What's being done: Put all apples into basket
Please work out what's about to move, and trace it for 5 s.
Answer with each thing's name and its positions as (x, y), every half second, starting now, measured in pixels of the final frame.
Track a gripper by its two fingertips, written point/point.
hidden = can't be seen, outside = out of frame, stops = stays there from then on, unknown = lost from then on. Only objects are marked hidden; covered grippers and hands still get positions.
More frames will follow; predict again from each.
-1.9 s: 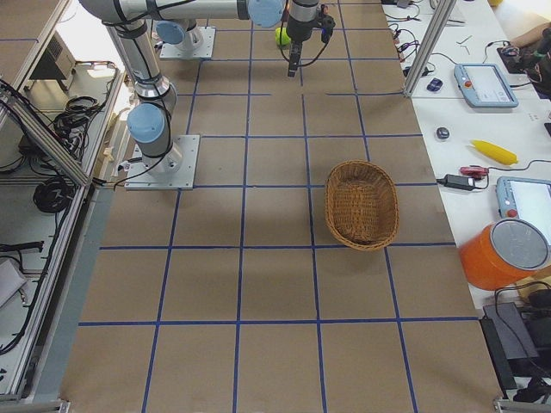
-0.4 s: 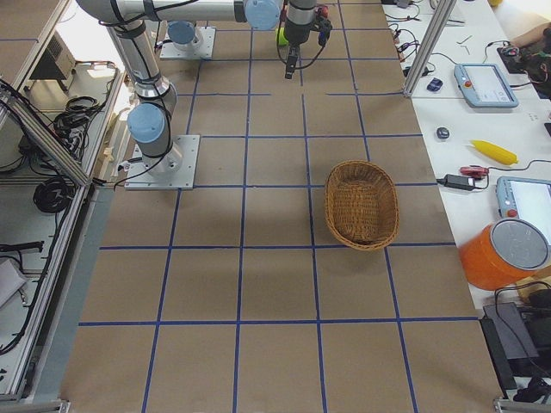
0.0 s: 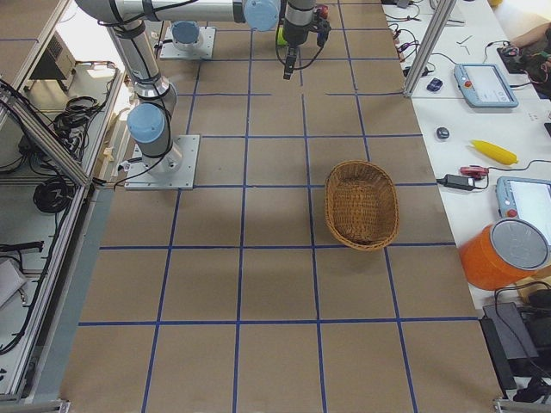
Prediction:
green apple: (282, 36) (282, 36) hidden hidden (300, 68) (300, 78) (300, 88) (300, 89) (300, 89) (307, 88) (318, 87)
robot's left gripper: (283, 13)/(282, 23) (280, 28)/(280, 38) (283, 30)/(284, 39) (291, 34)/(295, 42) (293, 61)/(301, 69) (293, 78)/(303, 85) (299, 55)/(308, 64) (295, 9)/(296, 21) outside/(286, 1) outside/(284, 8) (288, 8)/(283, 17)
robot's right gripper: (289, 61)/(287, 78) (286, 62)/(283, 80) (285, 63)/(282, 81) (287, 64)/(284, 81) (294, 73)/(288, 91) (295, 84)/(289, 102) (305, 88)/(300, 106) (304, 70)/(307, 87) (299, 71)/(307, 84) (296, 78)/(303, 91) (297, 82)/(304, 95)

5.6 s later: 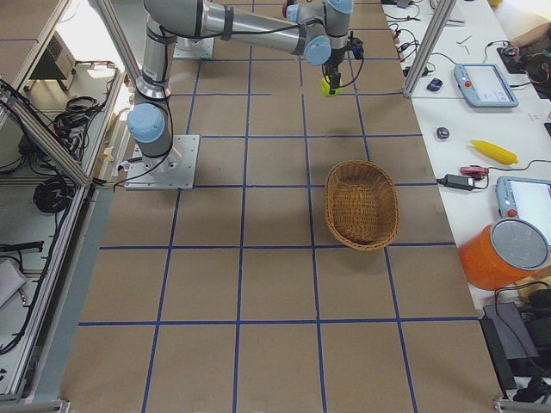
green apple: (331, 86) (342, 148) (354, 209) (353, 220) (352, 227) stops
red-yellow apple: (289, 9) (293, 36) (296, 62) (298, 79) (300, 90) (300, 90) (300, 90) (300, 90) (300, 90) (301, 90) (321, 91)
robot's left gripper: (291, 8)/(289, 16) (294, 26)/(295, 34) (294, 58)/(300, 66) (295, 80)/(302, 87) (300, 72)/(308, 81) (308, 36)/(312, 45) (312, 2)/(312, 12) outside/(319, 7) (322, 3)/(318, 12) (321, 8)/(317, 16) (319, 10)/(316, 16)
robot's right gripper: (330, 83)/(334, 97) (353, 149)/(353, 166) (353, 202)/(355, 221) (354, 214)/(356, 235) (358, 205)/(361, 227) (351, 138)/(353, 158) (331, 82)/(329, 100) (305, 71)/(302, 87) (297, 76)/(294, 92) (299, 80)/(297, 95) (315, 78)/(312, 91)

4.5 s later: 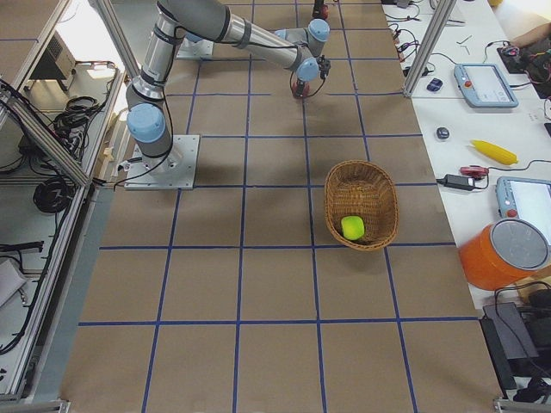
red-yellow apple: (300, 90) (320, 91) (336, 104) (341, 148) (347, 192) (347, 200) (348, 204) stops
dark red apple: (319, 13) hidden hidden hidden (300, 74) hidden hidden hidden hidden (295, 89) (295, 89)
robot's left gripper: (321, 8)/(317, 16) (319, 10)/(316, 16) (308, 18)/(309, 23) (299, 42)/(304, 49) (293, 73)/(301, 80) (292, 79)/(301, 88) (295, 53)/(302, 63) (289, 11)/(290, 22) outside/(287, 1) outside outside
robot's right gripper: (299, 80)/(296, 95) (313, 79)/(310, 92) (340, 94)/(335, 107) (347, 149)/(346, 165) (345, 186)/(344, 203) (345, 194)/(344, 212) (348, 168)/(348, 189) (333, 102)/(335, 121) (310, 78)/(309, 94) (301, 74)/(299, 90) (297, 80)/(295, 95)

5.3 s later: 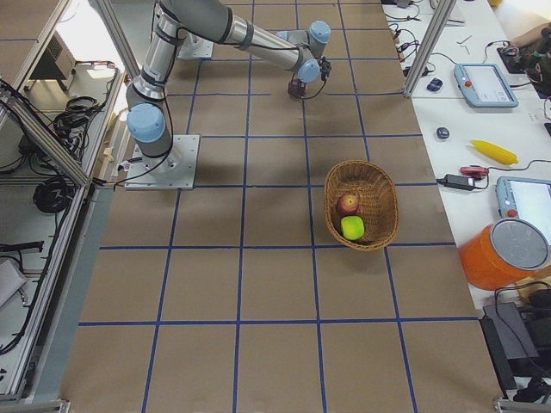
dark red apple: (295, 89) (316, 113) (337, 136) (346, 154) (349, 169) (352, 184) stops
robot's right gripper: (299, 83)/(297, 97) (320, 81)/(317, 94) (346, 122)/(344, 137) (351, 167)/(351, 183) (353, 176)/(354, 192) (343, 148)/(343, 168) (314, 85)/(312, 105) (300, 63)/(297, 81) (289, 65)/(286, 82) (288, 65)/(284, 82) (283, 61)/(279, 78)

